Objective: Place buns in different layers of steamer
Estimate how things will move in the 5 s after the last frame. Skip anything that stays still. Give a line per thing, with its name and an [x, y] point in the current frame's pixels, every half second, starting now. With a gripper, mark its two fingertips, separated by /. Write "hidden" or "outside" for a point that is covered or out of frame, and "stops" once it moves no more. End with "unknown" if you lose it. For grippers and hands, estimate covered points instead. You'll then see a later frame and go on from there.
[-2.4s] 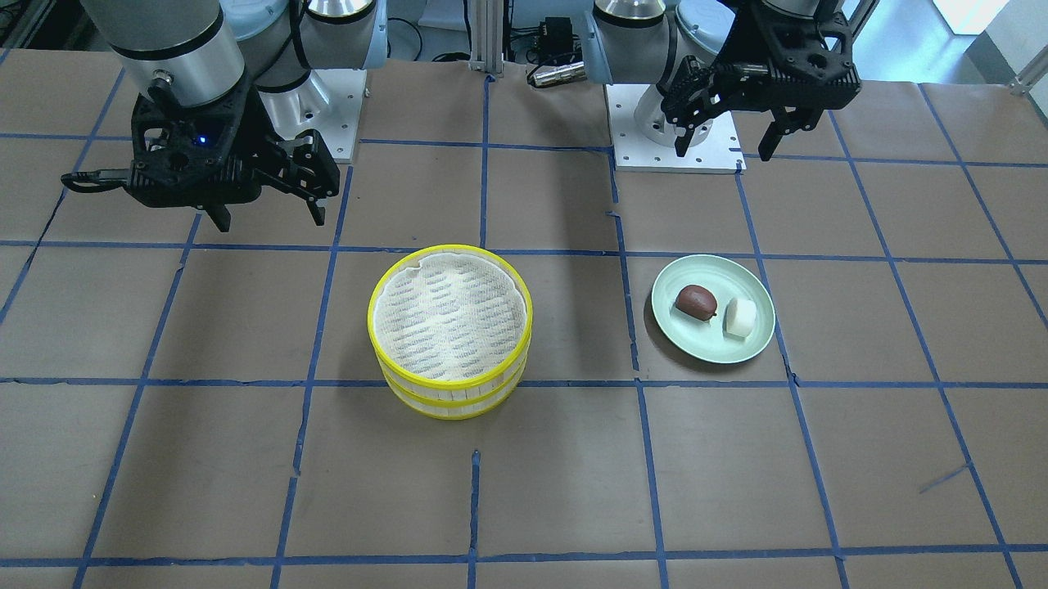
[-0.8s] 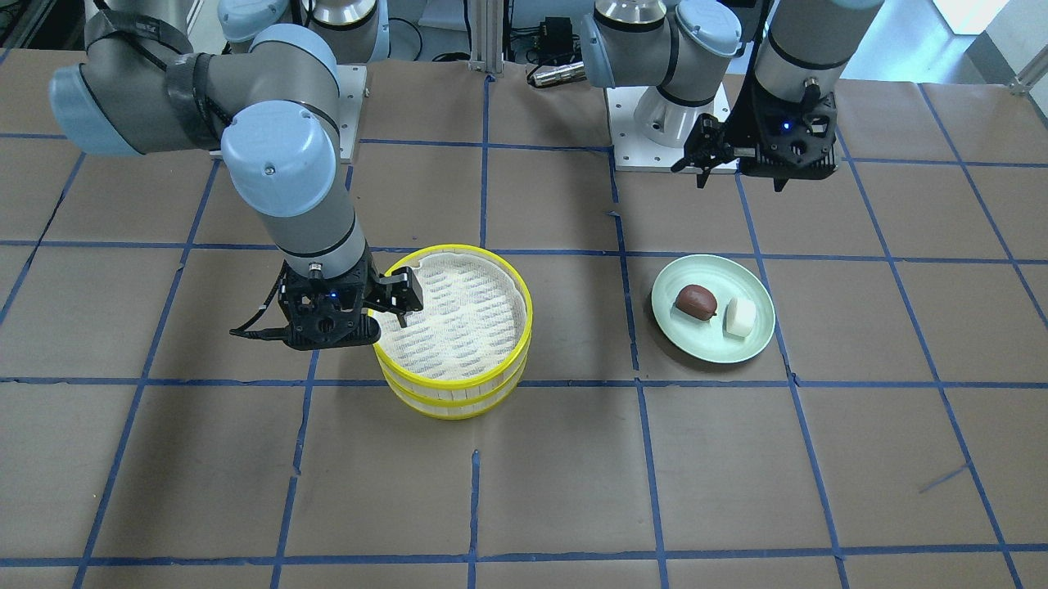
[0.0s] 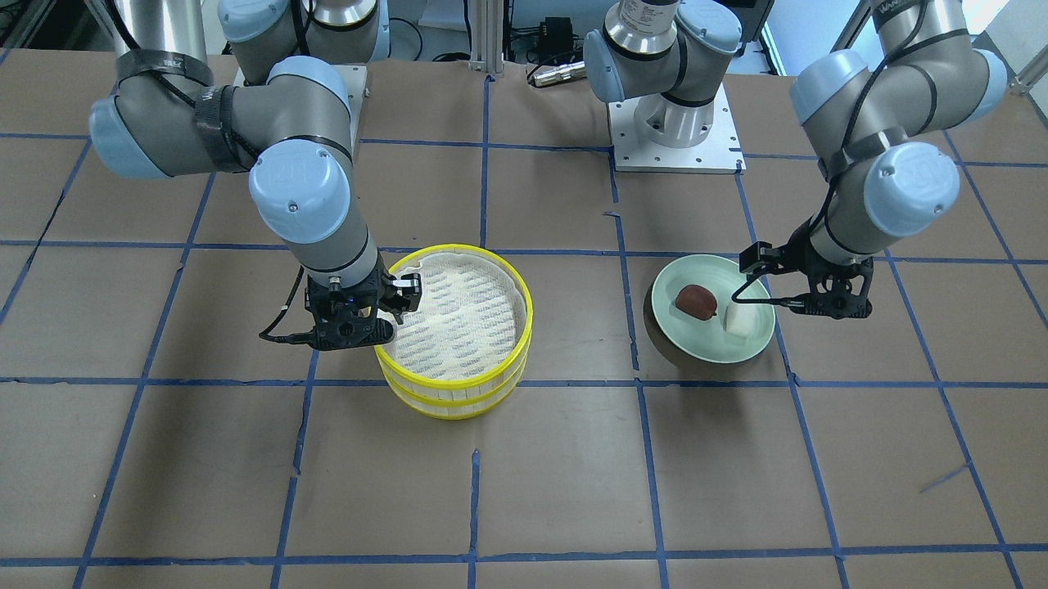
yellow-rimmed steamer layer with cloth liner: [450, 322] [461, 319] [419, 326] [360, 331] [297, 337] [235, 342] [234, 341] [235, 340] [238, 339] [268, 336] [324, 336]
white bun: [740, 317] [740, 317] [740, 317] [730, 324] [716, 333] [703, 342] [582, 338] [483, 331] [437, 319] [421, 314] hidden
robot's left gripper: [809, 276]/[750, 273] [790, 293]/[735, 289] [778, 298]/[726, 293] [757, 298]/[724, 295] [759, 304]/[755, 304] [708, 319]/[705, 318] [570, 332]/[568, 332] [490, 303]/[477, 304] [536, 302]/[478, 305] [678, 301]/[615, 301] [745, 289]/[688, 286]
robot's right gripper: [400, 315]/[363, 320] [385, 318]/[375, 319] [357, 318]/[351, 319] [232, 332]/[225, 333] [158, 347]/[152, 348] [155, 347]/[149, 348] [156, 346]/[149, 347] [156, 345]/[150, 346] [153, 343]/[147, 344] [195, 324]/[188, 324] [312, 310]/[305, 309]

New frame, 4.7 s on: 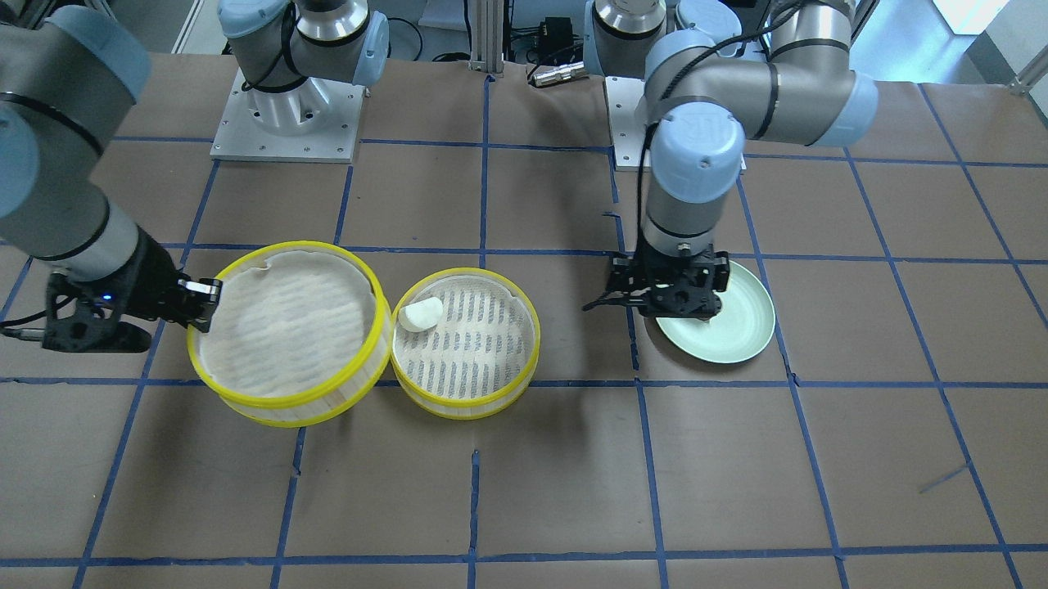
yellow-rimmed steamer layer with cloth liner: [290, 334] [355, 338] [419, 342] [454, 339] [457, 331] [460, 327] stops
brown bun: hidden hidden hidden [701, 306] [712, 316] [708, 322] [692, 324] [673, 326] [592, 324] [510, 322] [458, 329]
robot's left gripper: [731, 294]/[670, 292] [738, 288]/[684, 285] [722, 295]/[678, 293] [714, 304]/[701, 304] [727, 310]/[720, 310] [704, 314]/[697, 314] [689, 315]/[682, 315] [635, 310]/[628, 310] [555, 293]/[549, 293] [496, 302]/[480, 305] [523, 299]/[461, 308]
robot's right gripper: [252, 317]/[245, 317] [347, 311]/[341, 310] [374, 326]/[368, 325] [377, 316]/[371, 315] [381, 312]/[375, 311] [385, 307]/[379, 306] [388, 305]/[382, 304] [389, 308]/[367, 305] [355, 295]/[285, 292] [302, 227]/[219, 227] [305, 193]/[220, 194]

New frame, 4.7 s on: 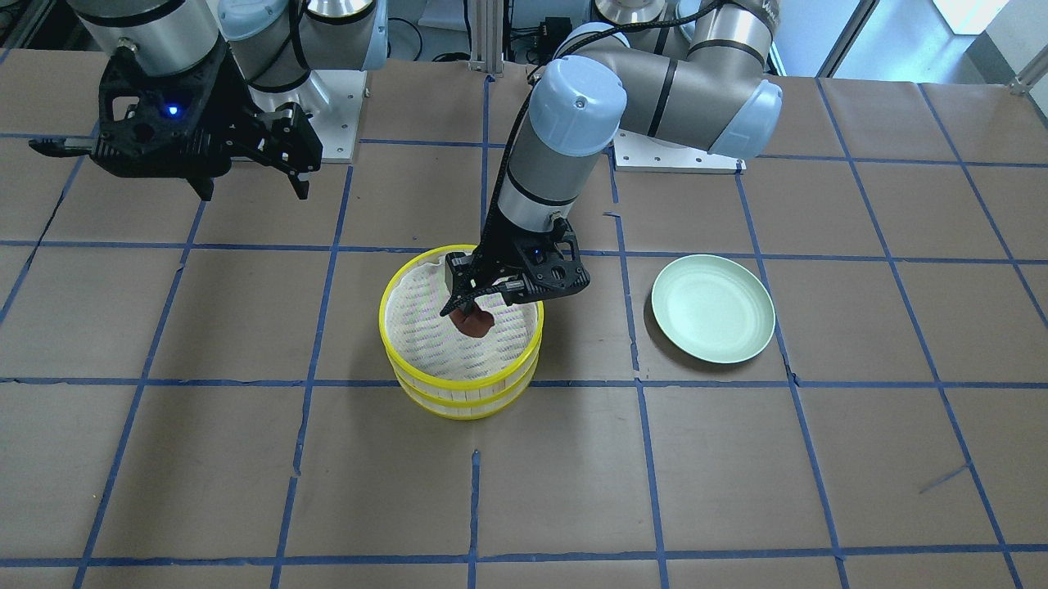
brown bun: [472, 321] [446, 336] [430, 347] stops
robot's left gripper: [505, 301]/[464, 309] [538, 305]/[474, 310] [624, 307]/[557, 303] [728, 234]/[657, 228] [760, 172]/[685, 168] [756, 171]/[681, 168] [757, 170]/[682, 166] [751, 178]/[677, 174] [711, 220]/[637, 217] [729, 209]/[652, 203] [747, 200]/[669, 196]

